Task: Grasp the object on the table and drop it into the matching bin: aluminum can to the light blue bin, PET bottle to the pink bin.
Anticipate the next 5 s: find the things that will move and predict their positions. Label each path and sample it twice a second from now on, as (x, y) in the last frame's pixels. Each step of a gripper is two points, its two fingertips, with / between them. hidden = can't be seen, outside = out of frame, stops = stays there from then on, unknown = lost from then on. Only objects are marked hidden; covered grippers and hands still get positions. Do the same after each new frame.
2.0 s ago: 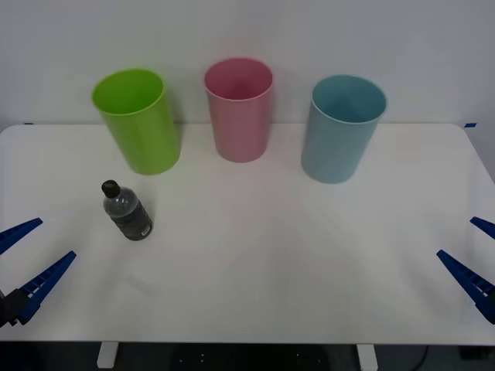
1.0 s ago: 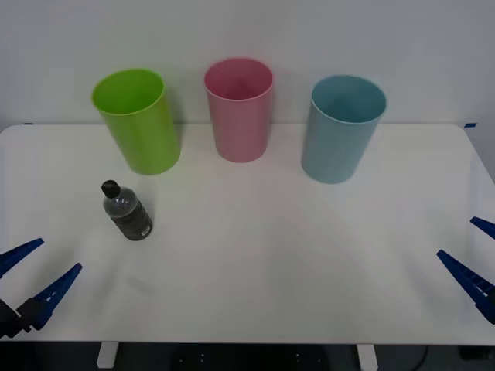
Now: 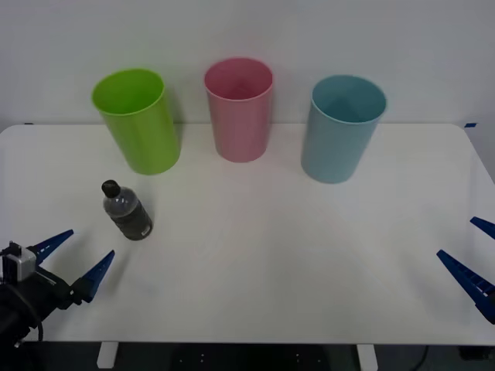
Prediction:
PET bottle with black cap: (128, 213) (128, 213) (128, 213) (128, 213) (128, 213) (130, 213) (125, 213) (113, 210) (81, 194) (63, 165) (94, 112)
left gripper: (73, 231)/(114, 251) (88, 224)/(129, 241) (100, 216)/(141, 231) (109, 207)/(149, 222) (115, 203)/(155, 217) (122, 206)/(150, 215) (117, 207)/(144, 214) (105, 202)/(132, 210) (77, 188)/(105, 196) (63, 160)/(92, 167) (97, 110)/(124, 116)

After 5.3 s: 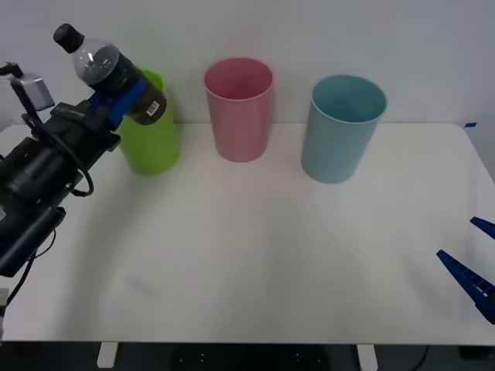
PET bottle with black cap: (114, 77) (157, 57) (200, 37) (228, 24) hidden hidden hidden hidden hidden hidden hidden
left gripper: (120, 77)/(145, 82) (159, 58)/(183, 61) (199, 38)/(221, 41) (224, 25)/(248, 28) (219, 27)/(253, 29) (215, 28)/(258, 30) (201, 35)/(245, 38) (177, 48)/(217, 53) (139, 72)/(179, 81) (82, 105)/(121, 124) (27, 147)/(64, 174)

